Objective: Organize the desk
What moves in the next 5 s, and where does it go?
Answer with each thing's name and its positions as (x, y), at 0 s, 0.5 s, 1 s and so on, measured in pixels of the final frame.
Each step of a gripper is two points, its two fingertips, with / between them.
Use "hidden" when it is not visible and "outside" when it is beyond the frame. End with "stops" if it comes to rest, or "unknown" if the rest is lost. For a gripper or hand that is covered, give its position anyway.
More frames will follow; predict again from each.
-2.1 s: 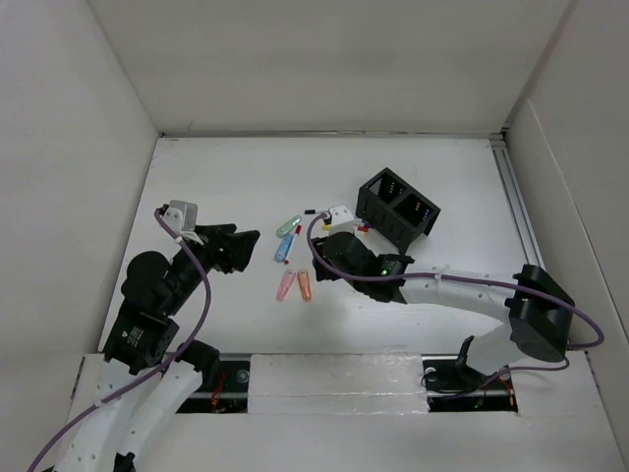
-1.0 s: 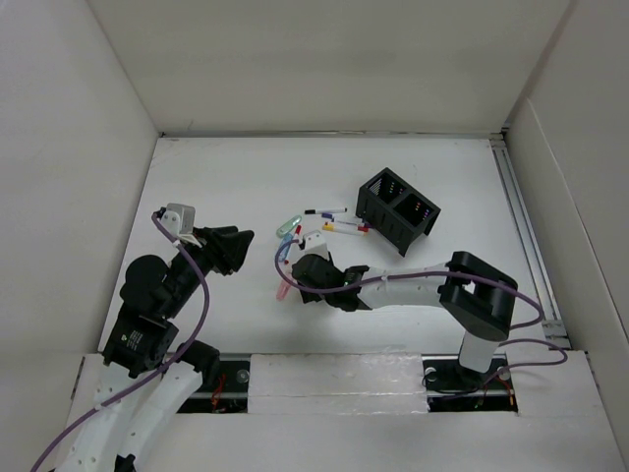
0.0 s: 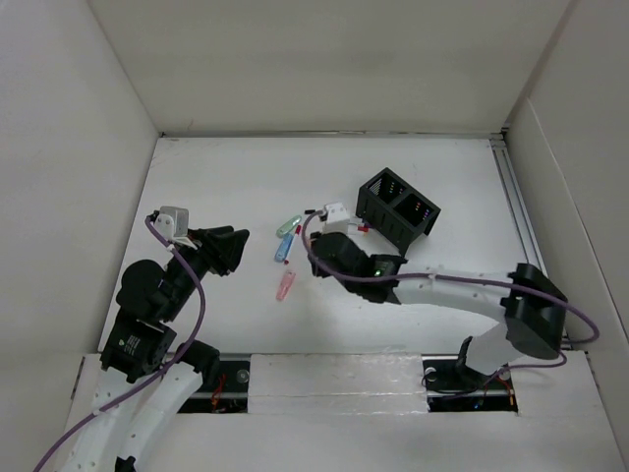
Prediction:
pink highlighter: (286, 285) (286, 285) (286, 285) (286, 285) hidden hidden hidden (353, 215) (386, 186) (383, 196) (382, 197)
left gripper: (233, 227)/(249, 232) (232, 227)/(248, 232) (232, 227)/(248, 231) (231, 227)/(248, 231) (224, 227)/(242, 230) (219, 227)/(237, 230) stops
right gripper: (312, 259)/(322, 259) (328, 233)/(339, 232) (337, 222)/(350, 222) (347, 211)/(360, 211) (313, 251)/(329, 252) (291, 275)/(306, 277) (293, 275)/(305, 277) (348, 215)/(360, 217) (381, 182)/(394, 185) (356, 208)/(372, 211) (290, 263)/(306, 264)

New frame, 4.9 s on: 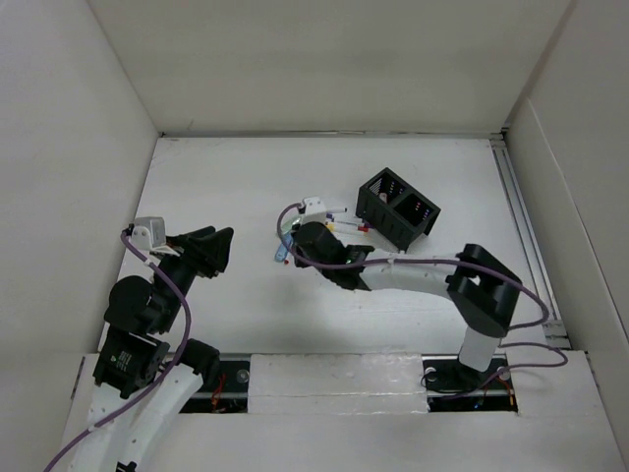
blue highlighter: (284, 248) hidden hidden hidden hidden hidden hidden hidden hidden (382, 196) (382, 196)
right gripper: (296, 265)/(312, 265) (274, 260)/(291, 261) (274, 260)/(290, 262) (274, 260)/(289, 262) (280, 259)/(291, 260) (300, 237)/(310, 238) (356, 203)/(367, 206) (382, 188)/(393, 191) (350, 208)/(366, 211) (290, 244)/(307, 245) (268, 249)/(285, 249)

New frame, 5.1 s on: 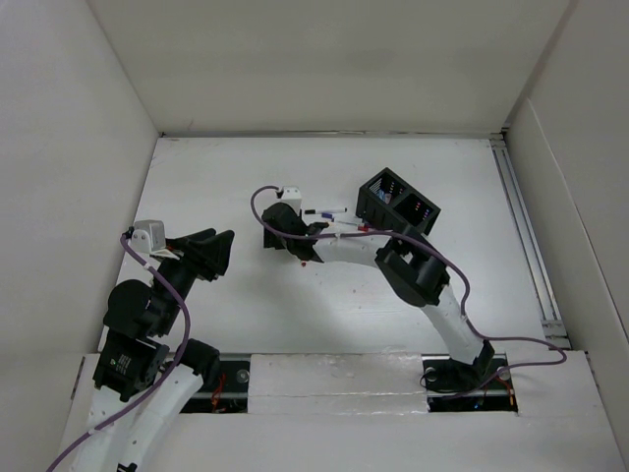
green highlighter: hidden hidden hidden (290, 208) hidden hidden (293, 185) (340, 175) (387, 180) hidden hidden
right gripper: (265, 247)/(282, 248) (267, 236)/(283, 237) (270, 225)/(286, 226) (273, 212)/(289, 214) (274, 213)/(288, 215) (279, 214)/(290, 215) (287, 204)/(298, 205) (335, 186)/(346, 188) (380, 182)/(393, 187) (370, 197)/(386, 201) (333, 230)/(348, 233)

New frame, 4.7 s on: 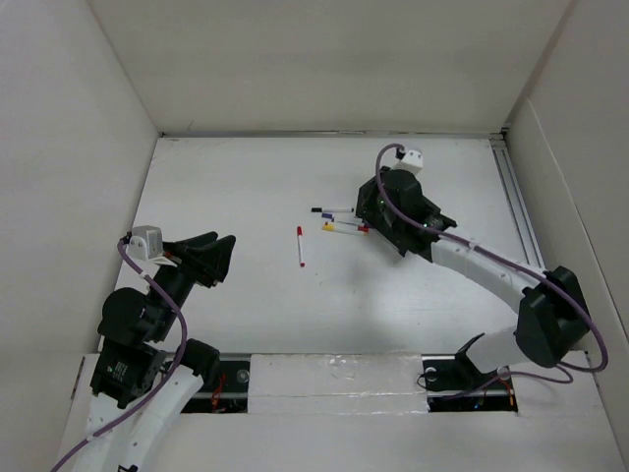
red-capped marker with red end: (301, 246) (301, 246) (301, 246) (301, 246) (343, 213) (390, 182) (416, 198) (410, 209) hidden (411, 208) (411, 208)
right gripper: (363, 207)/(378, 211) (314, 245)/(329, 247) (293, 259)/(307, 260) (294, 258)/(306, 259) (338, 222)/(347, 224) (386, 188)/(393, 190) (412, 200)/(419, 202) (412, 204)/(424, 209) (376, 224)/(390, 228) (355, 230)/(368, 231) (345, 233)/(359, 233)

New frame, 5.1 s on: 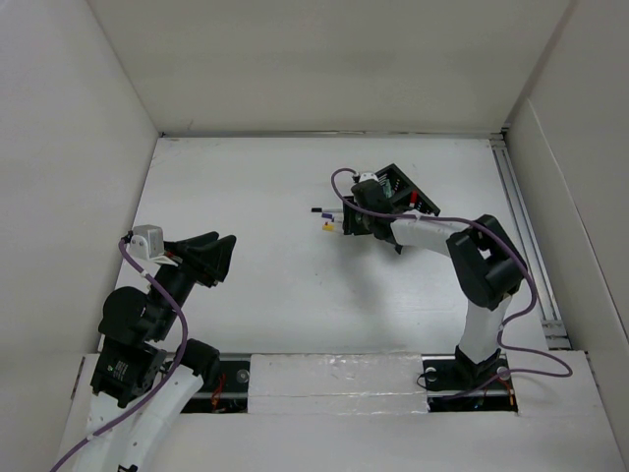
yellow-capped marker: (343, 230) (339, 236) (331, 236) (327, 236) (324, 212) (419, 188) hidden hidden (407, 211) stops
right gripper: (344, 234)/(358, 234) (336, 243)/(350, 243) (326, 246)/(339, 245) (322, 247)/(332, 245) (322, 217)/(329, 215) (415, 193)/(422, 194) (412, 201)/(423, 204) (396, 214)/(408, 218) (351, 230)/(365, 231) (341, 232)/(354, 232) (341, 235)/(354, 234)

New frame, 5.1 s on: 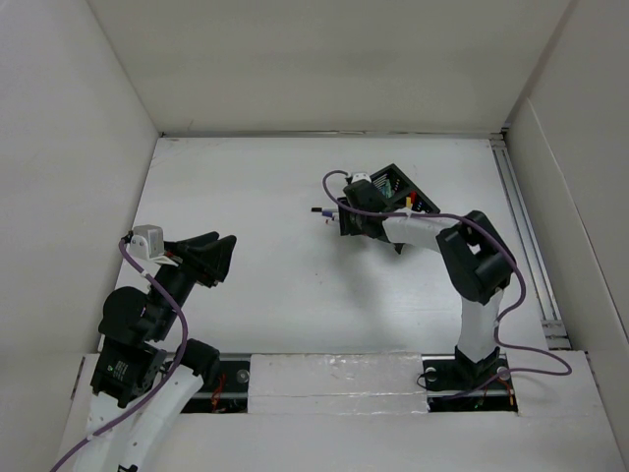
red-capped white marker: (347, 226) (339, 234) (330, 239) (343, 228) (381, 196) (413, 195) (415, 199) hidden (413, 212) stops
left gripper: (217, 233)/(236, 237) (217, 233)/(236, 237) (217, 233)/(236, 237) (217, 233)/(236, 237) (218, 233)/(237, 237) (220, 233)/(238, 237) (221, 233)/(240, 237) (225, 231)/(243, 235) (225, 225)/(242, 228) (213, 219)/(232, 218) (220, 220)/(239, 221)
right gripper: (341, 235)/(354, 234) (338, 243)/(350, 242) (329, 249)/(339, 247) (340, 237)/(348, 236) (377, 203)/(385, 204) (410, 196)/(417, 198) (409, 201)/(420, 205) (402, 214)/(415, 218) (342, 242)/(356, 244) (335, 215)/(349, 218) (335, 217)/(349, 219)

